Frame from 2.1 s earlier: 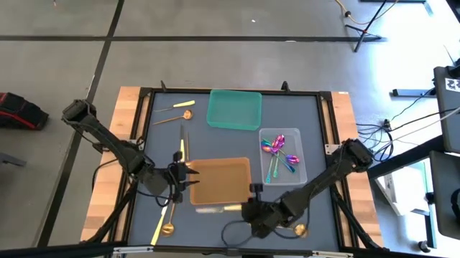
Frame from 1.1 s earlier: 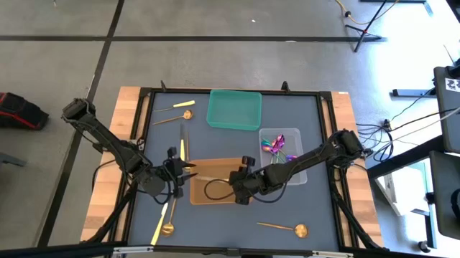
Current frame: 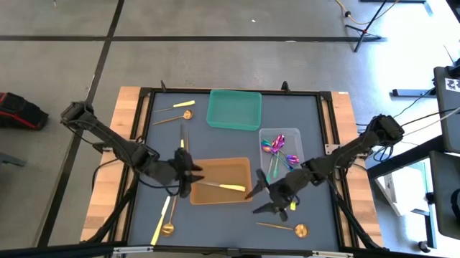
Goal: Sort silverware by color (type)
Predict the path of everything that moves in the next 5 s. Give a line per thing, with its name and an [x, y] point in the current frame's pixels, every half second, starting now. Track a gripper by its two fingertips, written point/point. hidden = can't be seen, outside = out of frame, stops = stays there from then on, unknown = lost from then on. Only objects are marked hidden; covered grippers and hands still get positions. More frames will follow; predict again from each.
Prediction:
yellow-handled knife: [161, 220] [161, 220] [161, 220] [161, 220] [161, 215] [166, 204] [193, 181] [215, 169] [218, 176] stops
robot's left gripper: [202, 171]/[203, 178] [170, 216]/[175, 221] [155, 219]/[162, 222] [158, 220]/[164, 223] [160, 219]/[162, 221] [156, 205]/[158, 206] [197, 180]/[198, 182] [213, 167]/[214, 169] [216, 176]/[216, 179] [207, 157]/[208, 163] [177, 135]/[182, 138]
robot's right gripper: [253, 214]/[246, 202] [263, 228]/[255, 216] [267, 232]/[260, 219] [266, 229]/[259, 216] [264, 227]/[258, 214] [262, 221]/[257, 208] [258, 213]/[256, 200] [257, 208]/[256, 195] [256, 203]/[255, 190] stops

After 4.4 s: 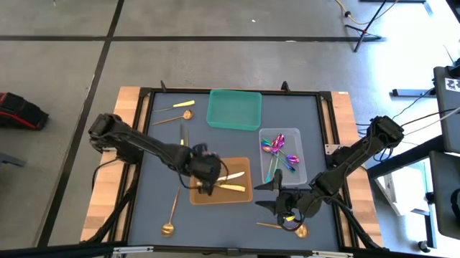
yellow-handled knife: [182, 143] [182, 143] [182, 143] [183, 143] [184, 142] [206, 149] [216, 170] [218, 173] [219, 169] stops
robot's left gripper: [212, 165]/[213, 172] [181, 135]/[186, 139] [181, 140]/[186, 143] [180, 143]/[185, 146] [183, 143]/[184, 144] [204, 147]/[205, 148] [216, 178]/[216, 181] [217, 175]/[217, 179] [201, 134]/[203, 140] [185, 108]/[188, 113] [180, 106]/[183, 111]
robot's right gripper: [256, 202]/[255, 189] [256, 202]/[255, 189] [256, 202]/[255, 189] [256, 202]/[255, 188] [256, 201]/[255, 188] [256, 201]/[255, 188] [256, 201]/[256, 188] [254, 196]/[253, 183] [251, 188]/[251, 175] [251, 162]/[251, 150] [252, 153]/[253, 142]

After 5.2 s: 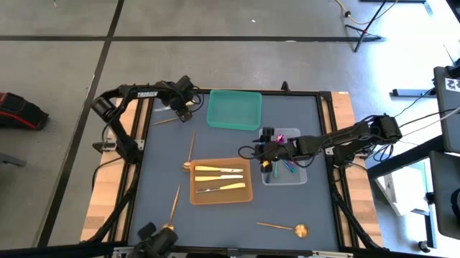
yellow-handled knife: [175, 106] [175, 106] [175, 105] [175, 106] [176, 108] [192, 130] [208, 152] [215, 171] [222, 173] stops
robot's left gripper: [180, 107]/[183, 111] [182, 103]/[185, 107] [178, 103]/[180, 106] [179, 105]/[181, 107] [181, 104]/[182, 105] [194, 109]/[195, 111] [216, 148]/[216, 150] [221, 171]/[221, 173] [219, 173]/[219, 179] [185, 136]/[189, 141] [174, 122]/[178, 126]
robot's right gripper: [252, 153]/[253, 142] [252, 155]/[252, 144] [251, 156]/[251, 144] [250, 155]/[250, 144] [250, 156]/[250, 144] [250, 155]/[250, 144] [250, 152]/[250, 140] [259, 171]/[259, 159] [267, 190]/[265, 178] [266, 191]/[264, 178] [263, 186]/[262, 173]

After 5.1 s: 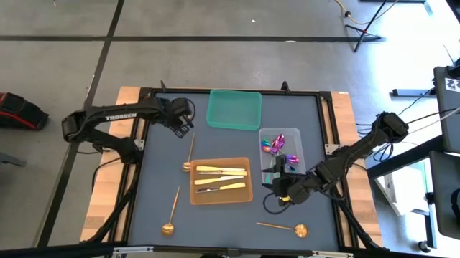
gold spoon: [174, 118] [174, 118] [176, 111] [179, 104] [183, 95] [202, 90] [222, 94] [230, 101] [233, 107] stops
robot's left gripper: [173, 120]/[177, 124] [174, 114]/[177, 118] [176, 117]/[178, 120] [178, 117]/[178, 118] [192, 102]/[193, 102] [217, 92]/[217, 92] [237, 96]/[237, 97] [241, 99]/[241, 100] [235, 104]/[236, 106] [229, 102]/[230, 106] [204, 138]/[205, 143]
robot's right gripper: [263, 183]/[262, 171] [259, 169]/[259, 158] [258, 169]/[258, 157] [258, 169]/[258, 157] [258, 169]/[258, 157] [257, 169]/[257, 157] [256, 169]/[256, 157] [256, 169]/[256, 157] [256, 169]/[256, 157] [256, 169]/[256, 157] [260, 182]/[259, 170]

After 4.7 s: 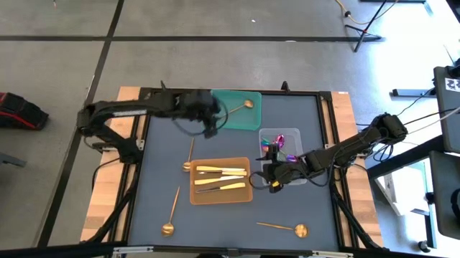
gold spoon: [171, 213] [171, 213] [171, 213] [171, 213] [171, 213] [172, 213] [173, 212] [171, 206] [175, 191] [185, 171] [204, 145]
robot's left gripper: [219, 113]/[220, 118] [195, 155]/[197, 160] [179, 189]/[182, 192] [174, 210]/[177, 214] [172, 212]/[176, 215] [171, 211]/[175, 214] [173, 212]/[173, 212] [170, 208]/[170, 209] [175, 191]/[175, 192] [186, 173]/[186, 173] [203, 149]/[203, 149]
robot's right gripper: [257, 172]/[256, 160] [261, 186]/[260, 174] [261, 187]/[260, 175] [261, 184]/[260, 172] [262, 190]/[260, 178] [259, 193]/[257, 180] [259, 192]/[257, 180] [259, 190]/[258, 178] [260, 188]/[258, 175] [262, 186]/[260, 174] [266, 184]/[263, 172]

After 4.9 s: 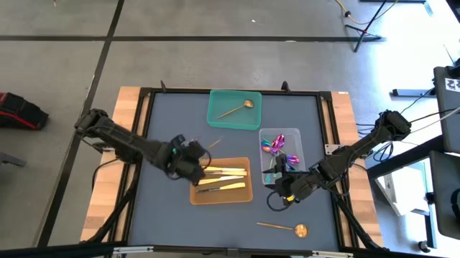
gold spoon: [199, 153] [222, 116] [229, 104] [231, 106] [230, 111] stops
robot's left gripper: [199, 155]/[199, 155] [221, 122]/[221, 122] [231, 100]/[231, 100] [230, 102]/[231, 106] [204, 120]/[206, 125] [182, 145]/[184, 150] [176, 157]/[178, 162] [180, 165]/[182, 170] [183, 165]/[184, 170] [187, 167]/[187, 173] [187, 166]/[188, 171]
robot's right gripper: [265, 185]/[263, 173] [264, 168]/[263, 156] [261, 149]/[261, 138] [261, 149]/[260, 138] [260, 148]/[259, 137] [260, 148]/[259, 137] [258, 148]/[257, 137] stops

